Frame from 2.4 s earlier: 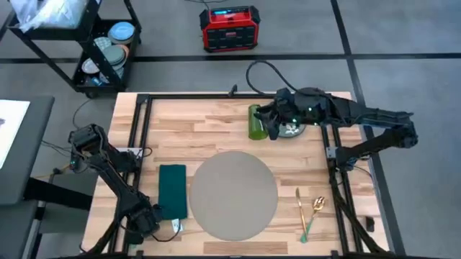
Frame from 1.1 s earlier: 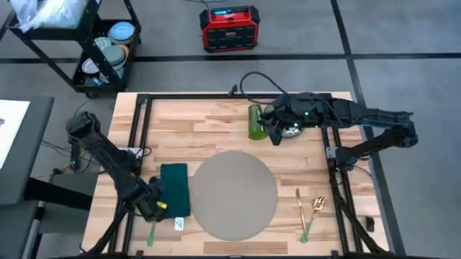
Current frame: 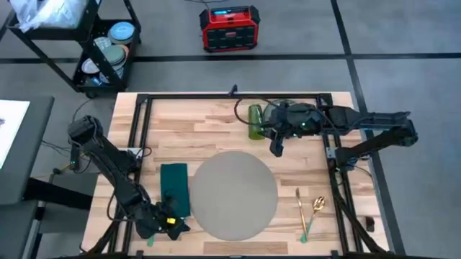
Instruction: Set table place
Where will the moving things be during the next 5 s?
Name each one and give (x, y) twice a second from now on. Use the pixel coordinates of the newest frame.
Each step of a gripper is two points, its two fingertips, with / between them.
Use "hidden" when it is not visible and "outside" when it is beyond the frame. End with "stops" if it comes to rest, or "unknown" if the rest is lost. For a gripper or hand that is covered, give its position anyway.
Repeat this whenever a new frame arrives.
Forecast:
gold fork with green handle: (154, 222) (154, 222) (154, 222) (154, 222) (154, 222) (152, 221) (156, 213) (164, 200) (173, 192) (177, 191) (177, 192)
left gripper: (163, 225)/(150, 224) (162, 224)/(149, 223) (160, 222)/(147, 221) (160, 222)/(148, 221) (158, 222)/(151, 222) (155, 221)/(151, 221) (158, 214)/(154, 213) (166, 201)/(162, 201) (175, 193)/(171, 192) (179, 192)/(175, 192) (179, 194)/(175, 193)
right gripper: (260, 126)/(259, 133) (260, 127)/(259, 135) (261, 129)/(259, 136) (261, 129)/(259, 137) (261, 130)/(259, 137) (261, 131)/(259, 138) (262, 130)/(260, 137) (264, 126)/(262, 134) (267, 124)/(265, 132) (269, 125)/(267, 132) (270, 129)/(268, 136)

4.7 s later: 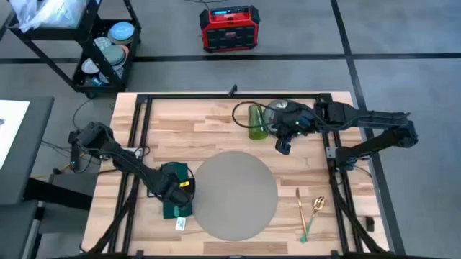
left gripper: (179, 194)/(175, 193) (179, 194)/(175, 193) (179, 194)/(175, 194) (181, 192)/(173, 191) (181, 190)/(171, 189) (176, 183)/(166, 181) (181, 183)/(171, 181) (179, 183)/(169, 181) (167, 197)/(158, 195) (169, 199)/(160, 197) (170, 200)/(161, 199)
right gripper: (269, 125)/(268, 132) (270, 131)/(269, 138) (270, 129)/(268, 136) (269, 127)/(268, 134) (269, 126)/(268, 133) (269, 114)/(267, 121) (271, 109)/(269, 115) (270, 113)/(269, 119) (269, 116)/(267, 122) stops

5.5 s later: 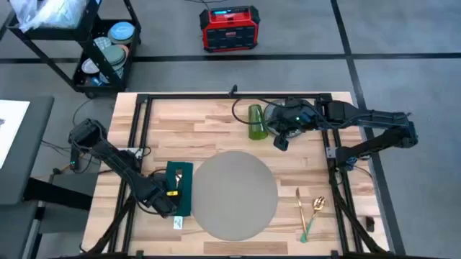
green tumbler: (257, 122) (257, 122) (257, 122) (257, 122) (256, 122) (255, 122) (251, 123) (236, 124) (221, 125) (206, 125) (194, 123)
green plate with white flowers: (285, 118) (285, 118) (285, 118) (285, 118) (284, 118) (283, 118) (280, 119) (273, 123) (265, 127) (257, 136) (248, 140)
left gripper: (172, 202)/(163, 201) (163, 187)/(155, 185) (163, 153)/(159, 159) (173, 129)/(170, 137) (176, 125)/(173, 133) stops
right gripper: (267, 121)/(266, 127) (274, 111)/(273, 117) (284, 110)/(287, 117) (291, 103)/(295, 108) (290, 105)/(293, 109) (287, 108)/(289, 113) (284, 112)/(285, 117) (281, 114)/(281, 119) (277, 117)/(277, 121) (272, 123)/(272, 127) (265, 126)/(266, 131)

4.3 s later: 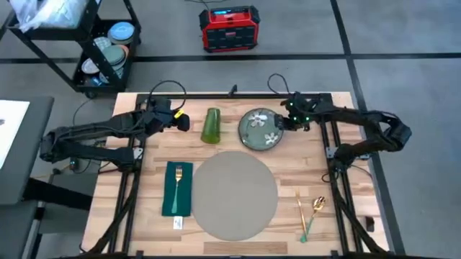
green tumbler: (212, 126) (198, 124) (188, 122) (179, 119) (174, 117) (172, 115) (170, 113) (170, 114) (173, 116) (177, 118) (180, 119)
green plate with white flowers: (261, 129) (252, 140) (244, 151) (239, 177) (233, 190) (226, 192) (220, 193) (219, 191) (221, 192) stops
right gripper: (274, 118)/(275, 122) (268, 125)/(269, 130) (263, 137)/(264, 142) (257, 162)/(258, 165) (248, 172)/(250, 174) (239, 171)/(242, 174) (231, 171)/(233, 173) stops

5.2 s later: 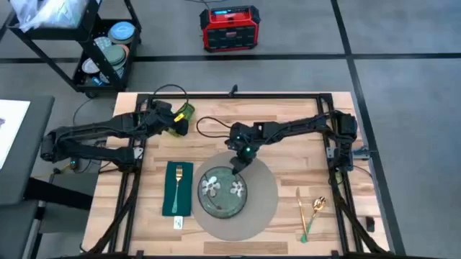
green tumbler: (181, 119) (180, 119) (179, 119) (176, 118) (174, 116) stops
right gripper: (233, 172)/(235, 174) (236, 172)/(240, 175) (238, 163)/(247, 170) (264, 190)/(272, 196) (286, 212)/(295, 218) (295, 217)/(305, 220) (296, 217)/(307, 219) (298, 217)/(307, 218) stops

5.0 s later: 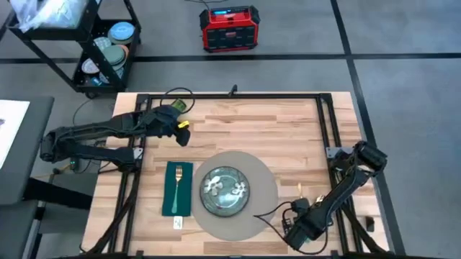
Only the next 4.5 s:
gold knife with green handle: (302, 210) (303, 210) (297, 209) (289, 208) (279, 202) (278, 199) stops
right gripper: (300, 217)/(304, 217) (301, 217)/(305, 217) (297, 215)/(300, 214) (289, 214)/(292, 213) (279, 208)/(282, 207) (277, 205)/(281, 204) stops

